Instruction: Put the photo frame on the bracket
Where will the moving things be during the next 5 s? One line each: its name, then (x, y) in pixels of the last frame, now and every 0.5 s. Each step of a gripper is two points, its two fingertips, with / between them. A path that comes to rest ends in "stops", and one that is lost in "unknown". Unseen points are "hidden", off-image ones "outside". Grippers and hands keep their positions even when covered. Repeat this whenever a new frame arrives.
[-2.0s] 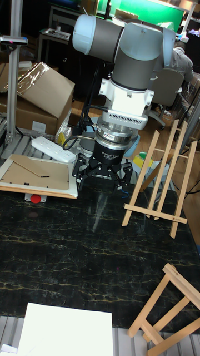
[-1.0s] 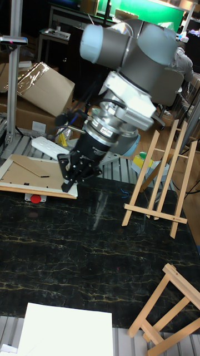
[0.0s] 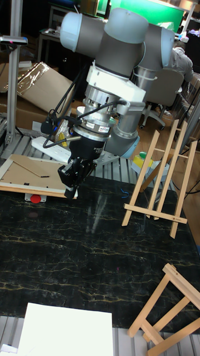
black two-finger gripper: (69, 198)/(83, 186) (73, 194)/(85, 181) (76, 190)/(87, 176) (79, 186)/(87, 171) (86, 183)/(93, 167) (103, 183)/(108, 167) (116, 183)/(121, 167) (109, 184)/(114, 167) (103, 184)/(108, 168) (98, 186)/(104, 170) (93, 188)/(100, 172)

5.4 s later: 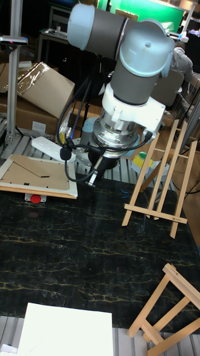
black two-finger gripper: (89, 190)/(97, 173) (75, 192)/(82, 175) (66, 194)/(72, 176) (62, 195)/(68, 177) (58, 196)/(64, 178) (59, 194)/(66, 176) (59, 192)/(66, 174) (53, 194)/(60, 176) (48, 196)/(54, 178) (44, 198)/(49, 179) (41, 200)/(45, 181)

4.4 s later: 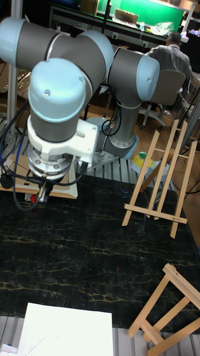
black two-finger gripper: (45, 197)/(50, 179) (42, 199)/(46, 181) (38, 202)/(42, 183) (38, 201)/(42, 183) (37, 200)/(41, 182) (37, 199)/(41, 181) (36, 197)/(40, 179) (35, 195)/(39, 178) (34, 194)/(38, 177) (34, 195)/(39, 178) (35, 195)/(39, 179)

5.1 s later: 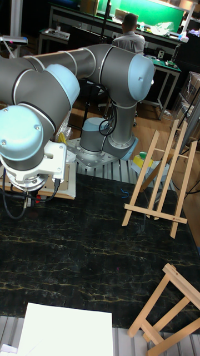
wooden photo frame: (37, 176) (37, 176) (37, 176) (37, 176) (37, 175) (37, 175) (37, 175) (37, 175) (37, 174) (37, 173) (38, 171)
black two-finger gripper: (35, 196)/(39, 179) (36, 195)/(40, 179) (37, 195)/(41, 179) (38, 194)/(41, 181) (38, 192)/(40, 182) (39, 190)/(40, 184) (39, 189)/(40, 185) (40, 189)/(41, 186) (41, 188)/(42, 185) (41, 186)/(42, 183) (42, 183)/(43, 179)

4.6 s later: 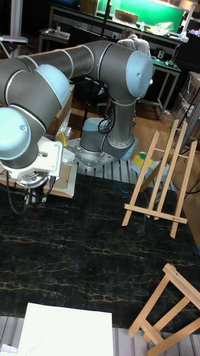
wooden photo frame: (37, 173) (38, 171) (38, 168) (39, 166) (39, 164) (40, 162) (41, 160) (45, 159) (54, 160) (63, 161) (66, 159)
black two-finger gripper: (41, 186)/(42, 183) (42, 182)/(43, 179) (43, 178)/(45, 174) (44, 174)/(45, 171) (44, 170)/(45, 167) (44, 167)/(46, 164) (45, 164)/(46, 160) (48, 160)/(49, 157) (54, 157)/(56, 153) (61, 153)/(63, 149) (64, 149)/(66, 146)

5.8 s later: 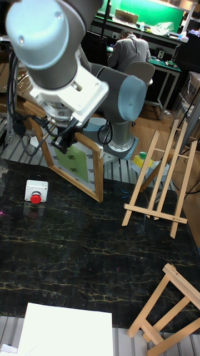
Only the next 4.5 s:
wooden photo frame: (64, 155) (68, 155) (72, 157) (75, 160) (78, 165) (80, 170) (79, 174) (78, 177) (81, 178) (82, 179)
black two-finger gripper: (65, 143)/(67, 140) (70, 141)/(72, 138) (76, 138)/(78, 135) (80, 138)/(83, 135) (83, 140)/(86, 137) (86, 143)/(88, 140) (85, 146)/(88, 143) (84, 149)/(87, 146) (88, 152)/(91, 148) (90, 153)/(93, 150)

